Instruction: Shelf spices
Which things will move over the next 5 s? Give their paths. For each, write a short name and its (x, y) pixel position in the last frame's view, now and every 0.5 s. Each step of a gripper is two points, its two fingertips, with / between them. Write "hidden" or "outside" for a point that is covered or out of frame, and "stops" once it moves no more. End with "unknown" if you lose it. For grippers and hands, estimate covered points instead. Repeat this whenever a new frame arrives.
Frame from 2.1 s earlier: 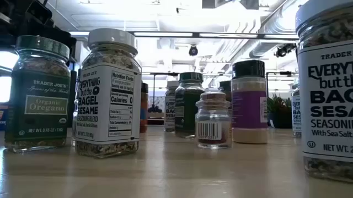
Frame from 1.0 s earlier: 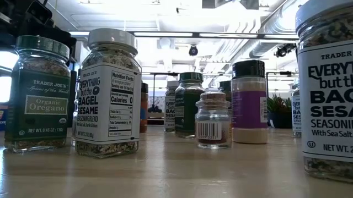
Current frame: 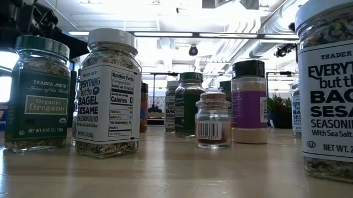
red spice bottle with blue label: (140, 108) (140, 108) (140, 108) (140, 108) (140, 108) (142, 107) (155, 96) (198, 59) (223, 73) (226, 91) hidden
robot's left gripper: (92, 49)/(91, 47) (92, 49)/(91, 46) (92, 29)/(91, 24) (88, 11)/(85, 5) (85, 7)/(82, 1) (85, 7)/(82, 1) (85, 8)/(82, 1) (91, 18)/(89, 12) (92, 24)/(91, 19) stops
robot's right gripper: (288, 20)/(288, 20) outside outside (151, 6)/(153, 12) (130, 67)/(143, 78) (127, 96)/(139, 100) (144, 75)/(151, 80) (199, 53)/(203, 55) (216, 71)/(218, 74) (224, 88)/(226, 89) (224, 93)/(226, 94)

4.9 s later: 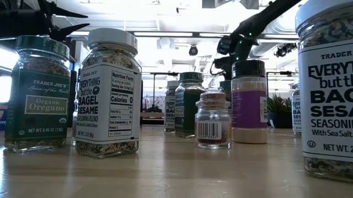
orange spice bottle: hidden hidden hidden hidden hidden hidden hidden hidden hidden (298, 3) (273, 31)
robot's right gripper: (223, 93)/(225, 94) (223, 93)/(227, 94) (226, 93)/(230, 94) (225, 81)/(228, 82) (227, 18)/(229, 25) outside outside outside outside outside (229, 26)/(234, 33)

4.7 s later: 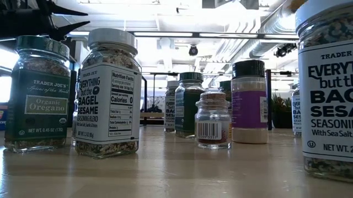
orange spice bottle: (298, 3) (255, 49) (229, 77) hidden hidden hidden hidden hidden hidden hidden hidden
robot's right gripper: outside (219, 55)/(224, 58) (235, 88)/(238, 89) (236, 94)/(240, 94) (233, 95)/(239, 95) (228, 86)/(233, 86) (239, 70)/(243, 72) (237, 82)/(238, 82) (229, 79)/(230, 80) (216, 28)/(216, 30) outside

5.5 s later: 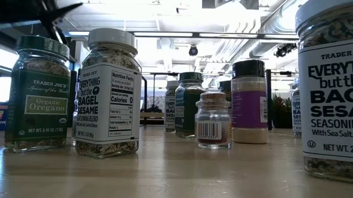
herb bottle with black cap: (88, 103) (88, 103) (88, 103) (88, 103) (88, 103) (88, 103) (88, 103) hidden hidden (200, 63) (221, 86)
robot's left gripper: (82, 3)/outside (70, 8)/(69, 7) (75, 18)/(75, 17) (75, 18)/(75, 18) (77, 33)/(66, 21) (97, 74)/(71, 62) (110, 90)/(80, 84) (110, 91)/(93, 84) (153, 42)/(151, 33) (215, 54)/(220, 49) (223, 84)/(229, 82)
robot's right gripper: outside outside outside outside outside outside/(201, 12) (204, 3)/(206, 18) (210, 1)/(212, 17) outside/(243, 10) outside/(276, 9) outside/(284, 2)

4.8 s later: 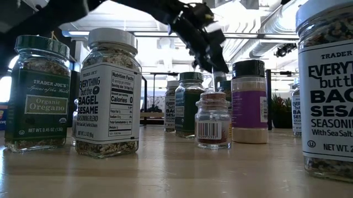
herb bottle with black cap: (219, 80) (222, 93) (220, 96) (220, 96) (220, 96) (220, 96) (220, 96) hidden hidden hidden hidden
robot's left gripper: (221, 77)/(227, 74) (224, 86)/(230, 84) (216, 73)/(224, 71) (172, 21)/(181, 14) (137, 18)/(145, 12) (128, 26)/(135, 15) (134, 27)/(143, 15) stops
robot's right gripper: outside/(282, 4) outside/(284, 2) outside/(282, 4) (231, 20)/(233, 29) (203, 40)/(207, 48) (214, 71)/(214, 74) (218, 86)/(216, 89) (219, 85)/(219, 88) (242, 73)/(243, 76) (242, 85)/(246, 88) (241, 88)/(246, 90)

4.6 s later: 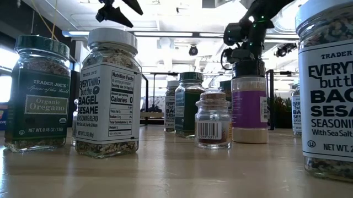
robot's right gripper: (242, 87)/(246, 89) (240, 88)/(246, 89) (239, 78)/(244, 80) (238, 78)/(240, 79) (236, 84)/(237, 85) (239, 73)/(240, 73) (248, 74)/(248, 75) (244, 82)/(245, 82) (243, 82)/(244, 83) (233, 59)/(233, 60) (246, 1)/(242, 8)

